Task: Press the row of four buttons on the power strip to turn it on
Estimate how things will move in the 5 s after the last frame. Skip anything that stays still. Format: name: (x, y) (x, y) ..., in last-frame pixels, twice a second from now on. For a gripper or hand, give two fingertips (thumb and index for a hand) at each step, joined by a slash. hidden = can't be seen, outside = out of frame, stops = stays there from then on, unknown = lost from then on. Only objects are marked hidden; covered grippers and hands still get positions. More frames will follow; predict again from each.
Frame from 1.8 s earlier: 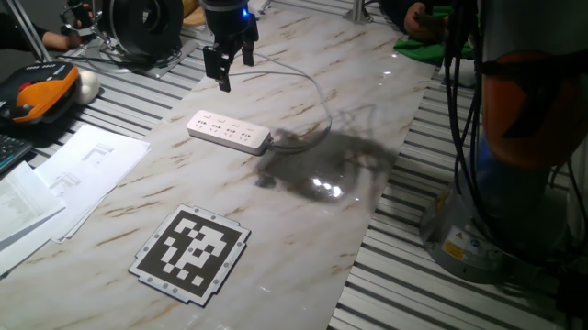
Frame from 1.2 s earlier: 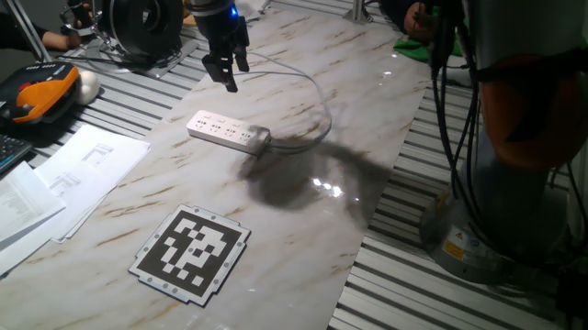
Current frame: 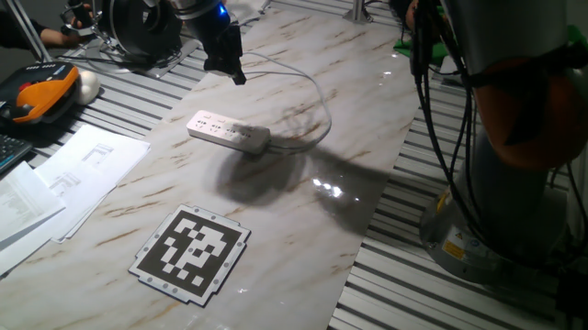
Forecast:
human hand on the left: (79, 32)/(86, 38) (70, 23)/(78, 29) (66, 17)/(74, 24) (66, 17)/(74, 24) outside outside outside (53, 5)/(60, 9) (50, 4)/(57, 9) (46, 3)/(53, 7) (44, 2)/(51, 6)
gripper: (242, 81)/(242, 81) (243, 81)/(243, 81) (242, 81)/(242, 81) (242, 82)/(242, 82) (240, 84)/(244, 80) (235, 89)/(249, 74) (228, 92)/(250, 68) (235, 98)/(255, 74) (244, 100)/(261, 76) stops

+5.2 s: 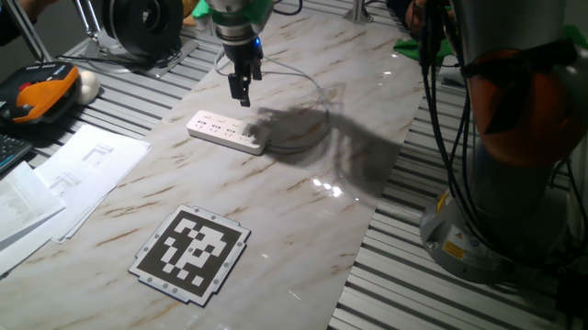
gripper: (246, 102)/(258, 78) (250, 115)/(261, 91) (251, 123)/(262, 101) (252, 126)/(263, 103) (253, 127)/(264, 105) (251, 130)/(262, 108) (256, 127)/(266, 106) (249, 114)/(261, 91) (242, 115)/(254, 93) (241, 119)/(252, 97) (241, 123)/(253, 101)

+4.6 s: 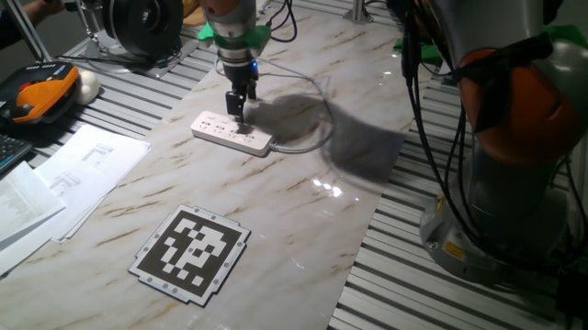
gripper: (240, 120)/(252, 99) (242, 123)/(253, 102) (242, 126)/(253, 105) (244, 121)/(256, 100) (236, 116)/(248, 95) (230, 118)/(242, 97) (230, 120)/(242, 99) (230, 122)/(242, 101) (231, 115)/(243, 94) (224, 112)/(238, 90) (224, 112)/(238, 90)

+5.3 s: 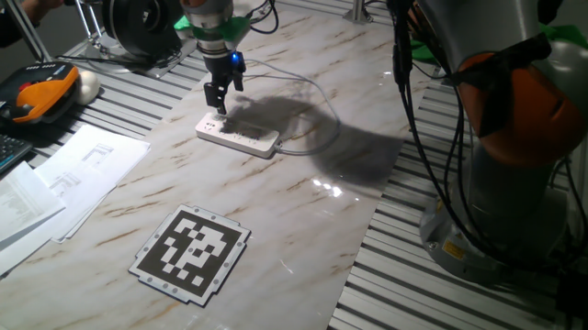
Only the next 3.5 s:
gripper: (223, 112)/(239, 90) (219, 110)/(235, 89) (213, 111)/(229, 89) (216, 115)/(230, 94) (217, 117)/(232, 96) (217, 119)/(232, 98) (215, 106)/(231, 86) (218, 99)/(230, 82)

